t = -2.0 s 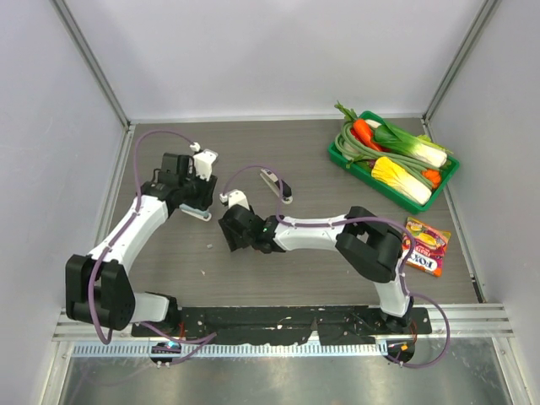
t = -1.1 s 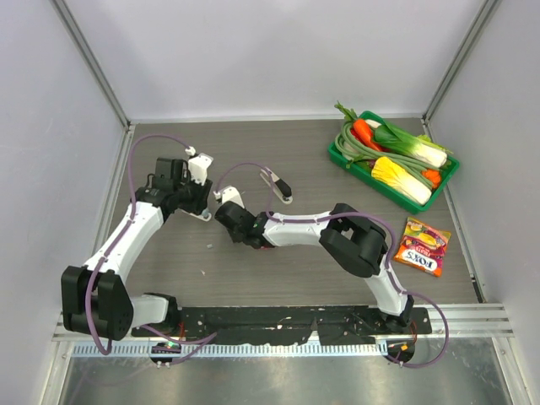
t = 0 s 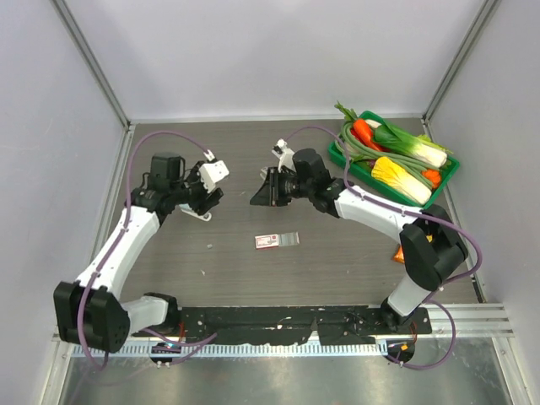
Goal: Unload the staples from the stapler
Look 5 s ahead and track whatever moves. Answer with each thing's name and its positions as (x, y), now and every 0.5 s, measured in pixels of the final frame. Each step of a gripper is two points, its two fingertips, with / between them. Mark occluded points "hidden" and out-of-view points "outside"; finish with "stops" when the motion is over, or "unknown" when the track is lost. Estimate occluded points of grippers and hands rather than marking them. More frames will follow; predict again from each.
small silver staple strip: hidden (236, 202) (230, 198) (230, 195) (229, 198) (229, 198) (229, 201) (226, 206) (225, 224) (232, 223) (235, 223)
robot's left gripper: (210, 186)/(220, 202) (216, 189)/(221, 214) (220, 179)/(225, 197) (226, 185)/(230, 200) (227, 185)/(230, 193) (227, 188)/(229, 194) (227, 193)/(228, 196) (221, 195)/(222, 198) (226, 225)/(225, 228) (233, 226)/(233, 229) (235, 228)/(235, 230)
robot's right gripper: (251, 203)/(253, 203) (241, 206)/(242, 207) (236, 201)/(237, 202) (235, 198)/(235, 199) (233, 203)/(234, 204) (233, 202)/(233, 203) (232, 202)/(232, 204) (245, 182)/(249, 186) (252, 199)/(261, 191) (245, 218)/(251, 204) (243, 226)/(246, 211)

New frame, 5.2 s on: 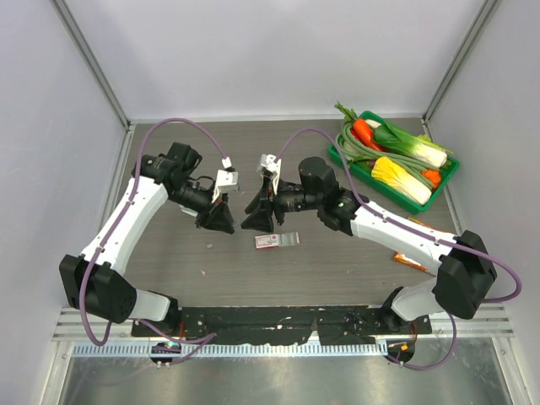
robot's left gripper: (235, 228)/(235, 231) (237, 230)/(236, 232) (237, 230)/(237, 233) (237, 230)/(237, 233) (233, 222)/(235, 236) (230, 209)/(240, 221) (244, 210)/(254, 220) (254, 215)/(262, 224) (260, 219)/(268, 228) (261, 226)/(268, 235) (259, 229)/(267, 239)
robot's right gripper: (242, 226)/(245, 212) (238, 228)/(240, 217) (234, 231)/(236, 222) (236, 228)/(236, 224) (245, 227)/(246, 223) (287, 216)/(291, 214) (297, 219)/(301, 218) (297, 221)/(301, 220) (298, 224)/(302, 223) (297, 227)/(301, 226) (292, 230)/(296, 229)

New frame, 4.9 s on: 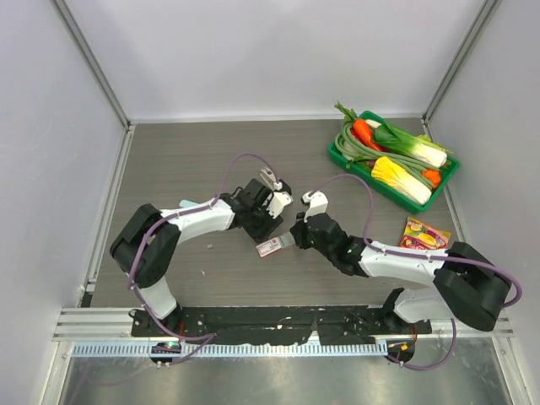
robot's left gripper: (259, 229)/(267, 239) (248, 214)/(261, 226) stops
robot's right gripper: (292, 230)/(296, 229) (289, 235)/(293, 233) (288, 236)/(292, 234) (289, 236)/(292, 234) (287, 235)/(291, 233) (287, 234)/(291, 233) (286, 237)/(289, 235) (285, 240)/(292, 236) (290, 233)/(291, 233) (296, 243)/(296, 243) (295, 247)/(295, 247)

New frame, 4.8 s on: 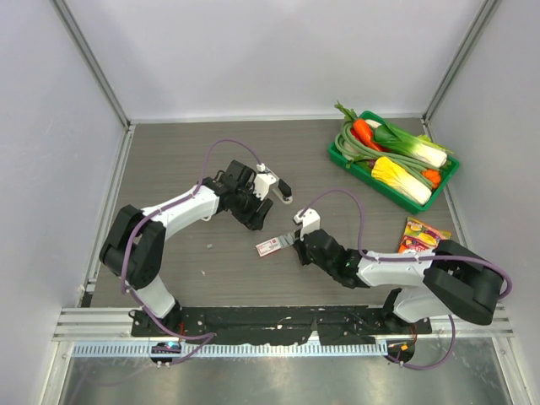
robot's left gripper: (251, 217)/(262, 227) (251, 217)/(262, 227) (251, 217)/(262, 227) (251, 217)/(262, 227) (250, 217)/(261, 228) (250, 217)/(261, 228) (249, 218)/(259, 231) (248, 239)/(254, 254) (248, 241)/(254, 257) stops
robot's right gripper: (295, 245)/(295, 245) (292, 245)/(292, 245) (288, 243)/(288, 243) (287, 236)/(287, 236) (290, 241)/(290, 241) (289, 239)/(289, 239) (297, 225)/(299, 225) (299, 226)/(302, 225) (296, 230)/(298, 229) stops

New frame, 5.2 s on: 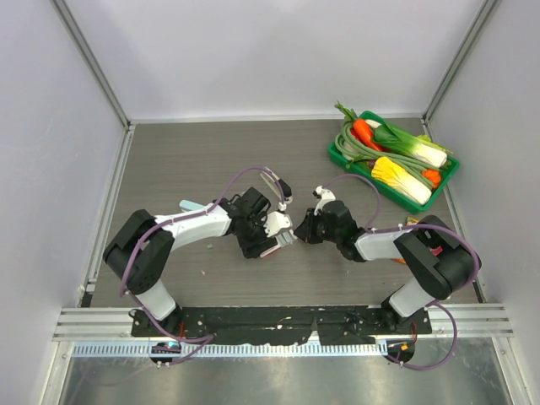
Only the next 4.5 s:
robot's left gripper: (253, 240)/(258, 256) (253, 239)/(258, 255) (253, 239)/(257, 255) (253, 241)/(254, 258) (256, 243)/(254, 260) (261, 248)/(258, 265) (263, 248)/(259, 265) (265, 248)/(261, 264) (265, 234)/(264, 258) (244, 208)/(253, 229)
robot's right gripper: (295, 233)/(296, 233) (292, 235)/(293, 235) (289, 235)/(290, 235) (283, 234)/(283, 233) (281, 234)/(281, 234) (278, 238)/(279, 238) (278, 241)/(278, 241) (276, 247)/(276, 247) (280, 239)/(290, 235) (289, 224)/(304, 222)

